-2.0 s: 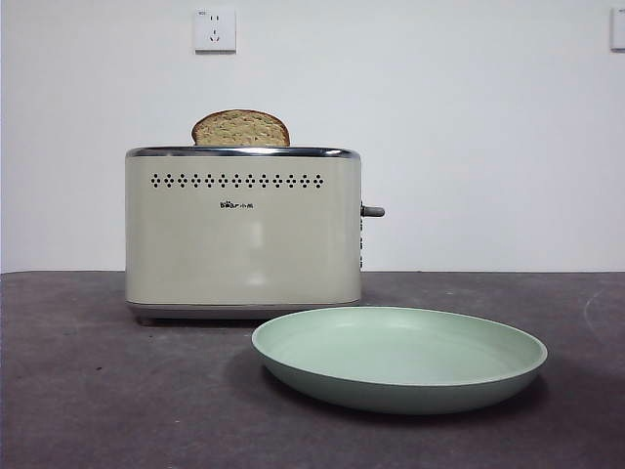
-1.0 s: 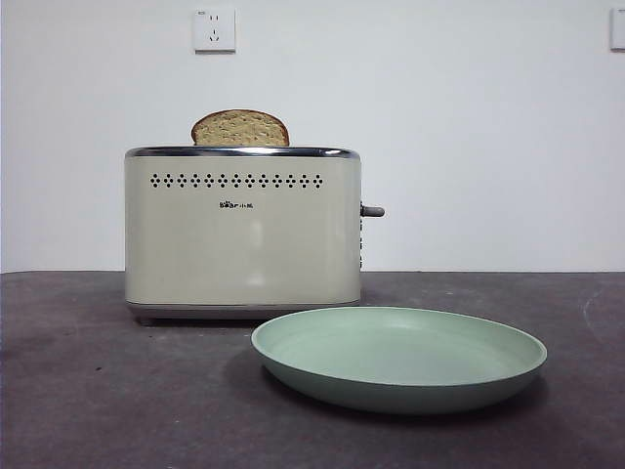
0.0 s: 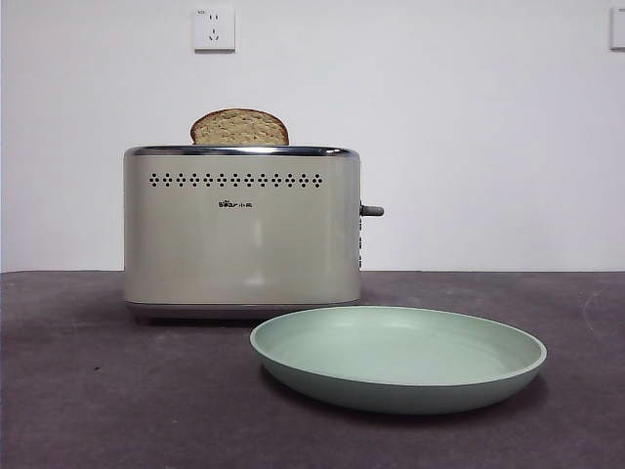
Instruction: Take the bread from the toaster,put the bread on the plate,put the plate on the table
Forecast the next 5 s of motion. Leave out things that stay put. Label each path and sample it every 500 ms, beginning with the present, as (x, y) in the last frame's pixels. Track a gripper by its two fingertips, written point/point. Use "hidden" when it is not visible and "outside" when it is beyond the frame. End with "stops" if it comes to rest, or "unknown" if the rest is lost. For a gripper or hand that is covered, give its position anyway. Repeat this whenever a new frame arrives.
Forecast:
slice of bread: (242, 182) (242, 182) (242, 182) (242, 182) (242, 182) (242, 182) (241, 122) hidden hidden hidden hidden
left gripper: outside outside outside (263, 76)/(240, 80) (258, 110)/(239, 113) (247, 130)/(238, 128) (241, 68)/(234, 64) outside outside outside outside
right gripper: outside outside outside outside outside outside outside outside outside (522, 98)/(561, 132) (508, 177)/(550, 208)

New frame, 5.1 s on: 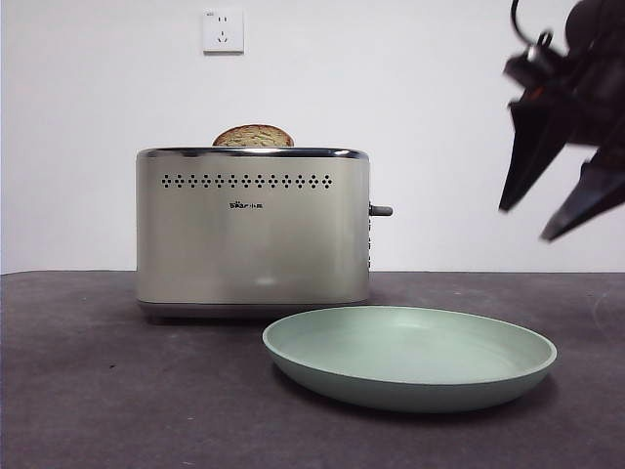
slice of bread: hidden hidden hidden hidden hidden (418, 96) (423, 123) (429, 158) (439, 227) (452, 317) (457, 346)
light green plate: (410, 358) (410, 358) (408, 357) (401, 297) (405, 179) (415, 154) (416, 161) (425, 171) (440, 234) (457, 323) (454, 354)
left gripper: outside outside outside outside outside (378, 33)/(352, 49) (386, 77)/(333, 105) outside outside outside outside
right gripper: (502, 210)/(545, 239) (478, 292)/(525, 317) (491, 333)/(522, 339) (499, 283)/(506, 285) (506, 173)/(513, 175) (519, 142)/(526, 145) (519, 142)/(526, 145) (525, 150)/(531, 153) (533, 223)/(544, 225) (541, 329)/(558, 330) (505, 167)/(579, 198)

